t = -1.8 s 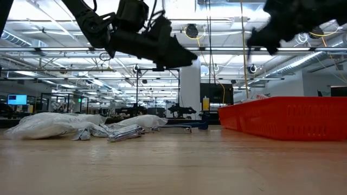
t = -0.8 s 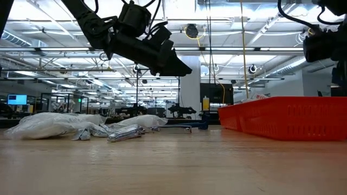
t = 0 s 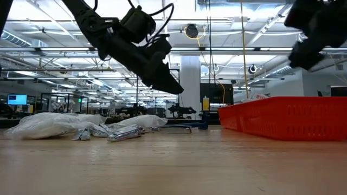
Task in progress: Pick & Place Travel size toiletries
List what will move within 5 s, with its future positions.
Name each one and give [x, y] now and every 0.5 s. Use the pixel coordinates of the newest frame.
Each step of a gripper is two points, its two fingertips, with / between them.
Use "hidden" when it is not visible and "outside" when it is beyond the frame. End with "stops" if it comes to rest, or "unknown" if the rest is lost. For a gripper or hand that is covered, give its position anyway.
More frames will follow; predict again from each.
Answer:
blue disposable razor: [194, 125] [194, 125] [201, 127] [201, 127] [178, 121] [186, 58] [207, 33] [216, 30] [234, 35] [254, 40] [277, 48]
robot's left gripper: [181, 91]/[184, 90] [185, 102]/[188, 103] [191, 126]/[193, 130] [184, 134]/[184, 136] [181, 128]/[181, 128] [186, 58]/[186, 58] [204, 33]/[204, 33] [215, 33]/[215, 33] [215, 36]/[216, 35] [205, 60]/[207, 57] [186, 97]/[190, 99]
robot's right gripper: [298, 54]/[291, 65] [252, 19]/[248, 26] [248, 26]/[244, 31] [248, 28]/[244, 33] [248, 28]/[244, 33] [246, 32]/[243, 36] [226, 30]/[226, 35] [216, 27]/[216, 32] [214, 30]/[214, 30] [217, 33]/[217, 33] [283, 54]/[282, 55]

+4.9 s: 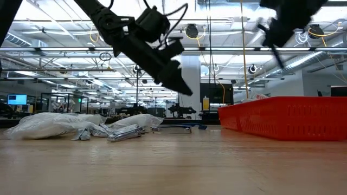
blue disposable razor: [271, 45] [305, 60] [332, 72] [332, 72] hidden hidden hidden hidden hidden hidden hidden
blue disposable razor: [188, 126] [188, 126] [188, 126] [188, 126] [188, 126] [188, 126] [188, 126] [170, 122] [183, 99] [205, 72] [227, 44]
robot's left gripper: [188, 92]/[192, 93] [187, 100]/[191, 101] [186, 100]/[191, 101] [186, 100]/[191, 101] [185, 101]/[190, 102] [181, 119]/[184, 120] [173, 132]/[176, 134] [168, 129]/[168, 129] [187, 53]/[187, 53] [211, 36]/[211, 36] [228, 42]/[228, 42]
robot's right gripper: [262, 43]/[262, 45] [341, 71]/[340, 73] outside outside outside [283, 55]/[274, 64] [249, 28]/[242, 34] [240, 41]/[238, 44] [238, 49]/[238, 51] [236, 34]/[235, 40] [232, 28]/[230, 35]

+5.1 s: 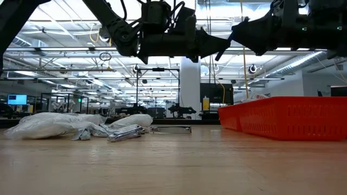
blue disposable razor: [232, 39] [232, 39] [233, 40] [277, 49] [332, 66] hidden hidden hidden hidden hidden hidden
small white plastic pouch: [132, 122] [132, 122] [132, 122] [132, 122] [132, 122] [132, 122] [132, 122] [134, 120] [170, 87] [210, 69] [237, 77]
robot's left gripper: [228, 42]/[228, 42] [228, 43]/[229, 43] [211, 61]/[215, 57] [172, 88]/[178, 89] [163, 105]/[170, 106] [157, 104]/[163, 105] [132, 108]/[135, 109] [134, 125]/[135, 127] [174, 85]/[174, 85] [208, 55]/[208, 55] [234, 72]/[235, 72]
robot's right gripper: [232, 29]/[230, 36] [231, 32]/[231, 33] [232, 33]/[232, 34] [267, 45]/[267, 46] [340, 79]/[339, 81] outside [286, 35]/[279, 44] [250, 9]/[246, 15] [247, 24]/[247, 26] [244, 34]/[244, 37] [243, 29]/[244, 32]

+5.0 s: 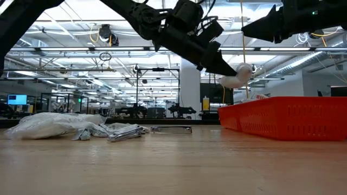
small white plastic pouch: [237, 77] [236, 93] [241, 104] stops
labelled panty liner pouch: [82, 121] [82, 121] [82, 121] [82, 121] [82, 121] [76, 117] [162, 68] [193, 61] [198, 61] [198, 60] [231, 72]
robot's left gripper: [234, 72]/[235, 72] [229, 73]/[236, 72] [170, 72]/[176, 74] [99, 107]/[108, 108] [70, 114]/[79, 118] [75, 117]/[77, 119] [168, 63]/[168, 63] [192, 55]/[193, 55] [200, 51]/[200, 51] [201, 47]/[202, 48] [174, 37]/[182, 41]
robot's right gripper: [243, 29]/[244, 32] [243, 28]/[244, 32] [243, 29]/[244, 32] [243, 31]/[244, 33] [242, 32]/[244, 34] [242, 33]/[244, 35] [236, 40]/[236, 45] [218, 43]/[220, 49] [206, 51]/[208, 57] [207, 56]/[207, 56] [238, 57]/[238, 57]

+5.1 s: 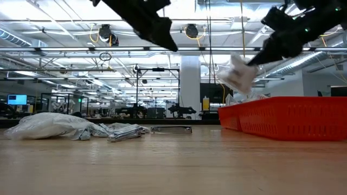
labelled panty liner pouch: [238, 75] [247, 97] [242, 88] [244, 94] [245, 101] stops
clear bag of white cotton: [49, 126] [49, 126] [49, 126] [49, 126] [49, 126] [48, 127] [46, 127] [69, 105] [131, 77] [169, 76] [207, 74]
robot's left gripper: [169, 46]/[178, 49] [166, 61]/[175, 62] [161, 67]/[170, 69] [161, 67]/[170, 69] [148, 78]/[154, 81] [90, 101]/[79, 96] [60, 125]/[38, 117] [38, 106]/[38, 106] [180, 37]/[180, 37] [202, 65]/[202, 65] [203, 68]/[203, 68]
robot's right gripper: [246, 64]/[246, 64] [251, 91]/[251, 90] [245, 69]/[243, 70] [244, 85]/[245, 83] [241, 68]/[238, 73] [238, 62]/[234, 65] [238, 63]/[234, 65] [238, 63]/[234, 66] [231, 59]/[230, 62] [213, 48]/[214, 53] [207, 62]/[209, 65]

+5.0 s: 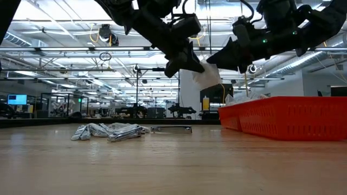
clear bag of white cotton: [207, 74] [212, 71] [240, 83] [245, 99] [245, 94] [243, 93] [243, 94] [245, 103] stops
robot's left gripper: [203, 68]/[203, 68] [205, 61]/[206, 63] [193, 40]/[202, 43] [189, 56]/[198, 56] [187, 60]/[195, 60] [186, 62]/[194, 63] [185, 62]/[194, 63] [185, 63]/[194, 63] [185, 63]/[193, 63] [182, 66]/[190, 68] [176, 91]/[174, 89]
robot's right gripper: [207, 62]/[209, 65] [211, 62]/[211, 62] [240, 64]/[240, 63] [249, 99]/[248, 99] [243, 77]/[241, 76] [243, 73]/[244, 69] [236, 81]/[235, 81] [245, 100]/[245, 100] [249, 110]/[249, 110] [243, 81]/[243, 81] [233, 52]/[233, 52]

